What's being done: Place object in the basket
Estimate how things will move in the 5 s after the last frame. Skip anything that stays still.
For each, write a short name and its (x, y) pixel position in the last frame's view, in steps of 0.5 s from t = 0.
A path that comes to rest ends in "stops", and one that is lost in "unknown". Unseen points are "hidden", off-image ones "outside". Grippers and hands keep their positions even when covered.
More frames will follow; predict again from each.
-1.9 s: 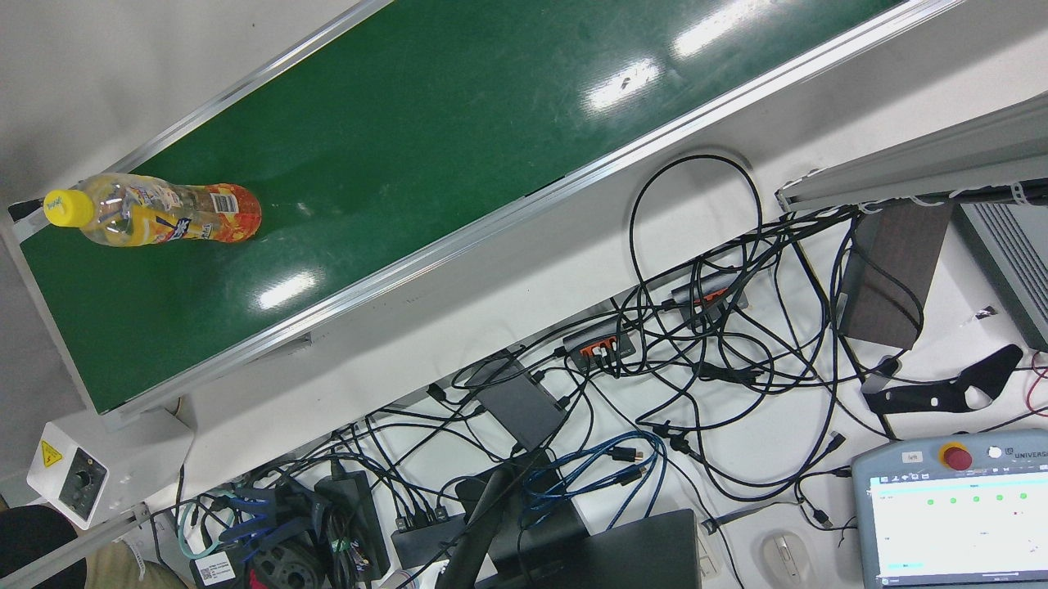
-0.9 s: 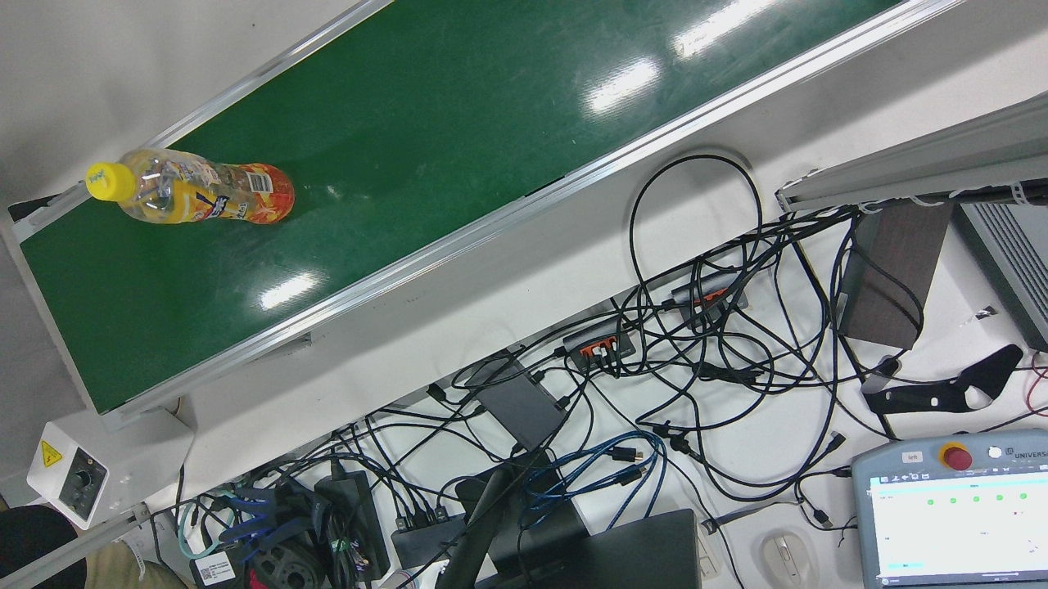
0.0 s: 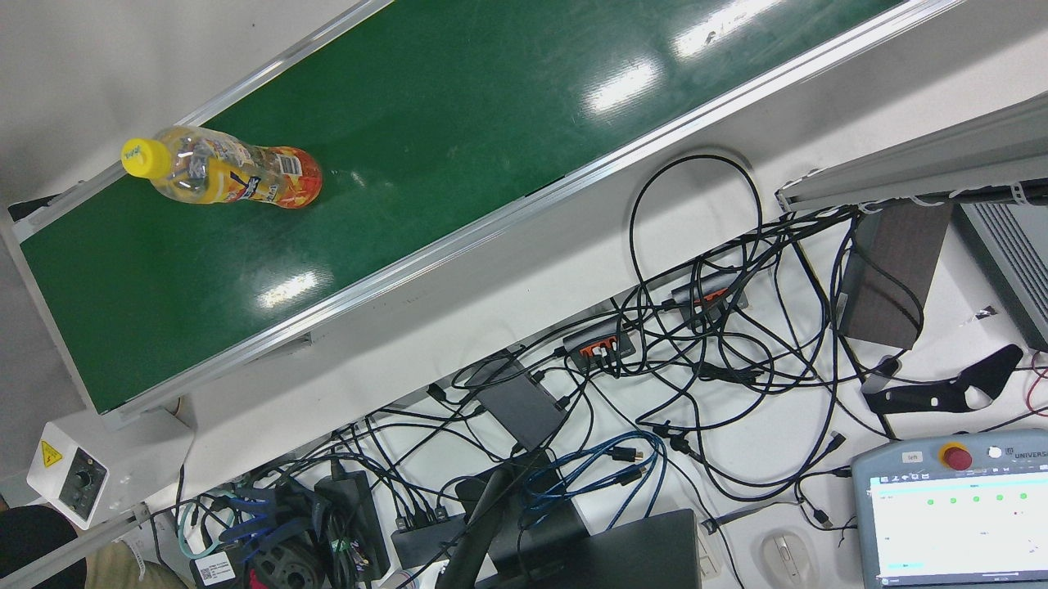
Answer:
plastic bottle with yellow cap: (224, 169) (242, 157) (261, 146) (280, 134) (299, 123) (319, 110) (340, 98) (361, 86) (381, 73) (403, 60) (426, 47)

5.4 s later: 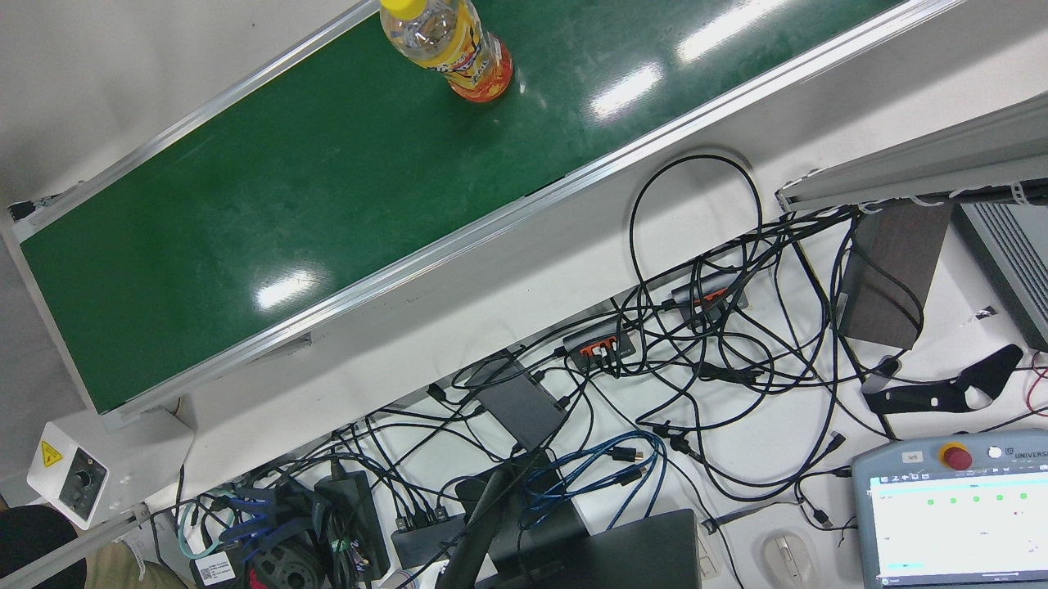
plastic bottle with yellow cap: (445, 36) (469, 23) (492, 10) (516, 2) (540, 1) (564, 0) (588, 0) (601, 0) hidden hidden hidden

